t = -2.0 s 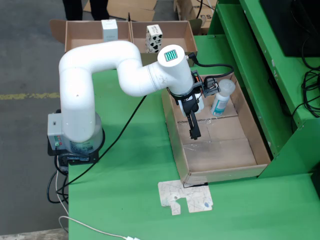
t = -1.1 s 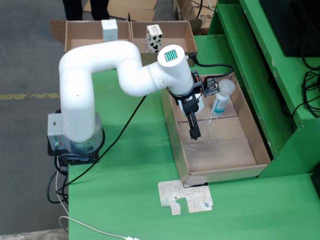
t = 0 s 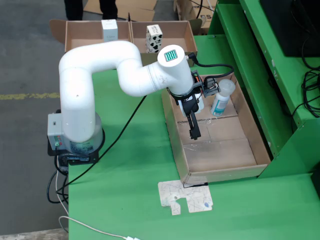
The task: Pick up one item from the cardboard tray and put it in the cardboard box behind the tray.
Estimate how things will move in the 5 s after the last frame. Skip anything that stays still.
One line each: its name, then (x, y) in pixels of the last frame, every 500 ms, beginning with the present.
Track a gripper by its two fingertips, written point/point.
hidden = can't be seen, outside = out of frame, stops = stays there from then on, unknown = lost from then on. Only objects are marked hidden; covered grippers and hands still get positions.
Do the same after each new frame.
black two-finger robot gripper: (195, 139)/(189, 111) (195, 139)/(189, 111) (195, 139)/(189, 111) (195, 139)/(189, 111) (195, 139)/(189, 111) (194, 138)/(188, 110) (190, 133)/(185, 106) (187, 127)/(182, 100) (185, 118)/(180, 91) (183, 109)/(178, 83) (182, 104)/(177, 78)

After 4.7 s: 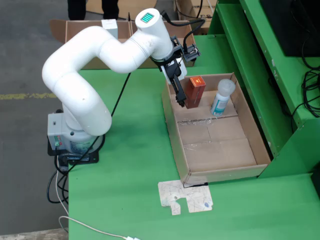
black two-finger robot gripper: (182, 106)/(178, 80) (182, 102)/(177, 77) (181, 99)/(176, 74) (183, 96)/(178, 71) (186, 93)/(181, 68) (189, 89)/(184, 65) (192, 89)/(187, 65) (196, 90)/(191, 66) (199, 90)/(194, 66) stops

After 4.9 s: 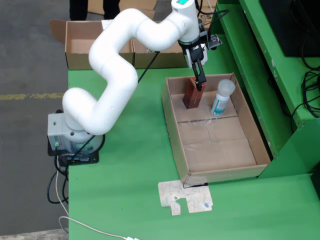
black two-finger robot gripper: (199, 91)/(194, 67) (198, 93)/(193, 69) (201, 89)/(196, 65) (204, 87)/(199, 64) (205, 86)/(200, 63) (205, 87)/(200, 64) (205, 89)/(200, 65) (202, 90)/(197, 67) (200, 92)/(195, 69) (198, 91)/(194, 67) (196, 92)/(192, 69)

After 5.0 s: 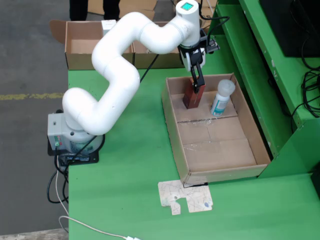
black two-finger robot gripper: (196, 92)/(192, 69) (196, 92)/(192, 68) (200, 91)/(195, 68) (203, 90)/(198, 67) (207, 89)/(202, 66) (210, 88)/(204, 65) (204, 92)/(199, 69) (203, 94)/(198, 70) stops

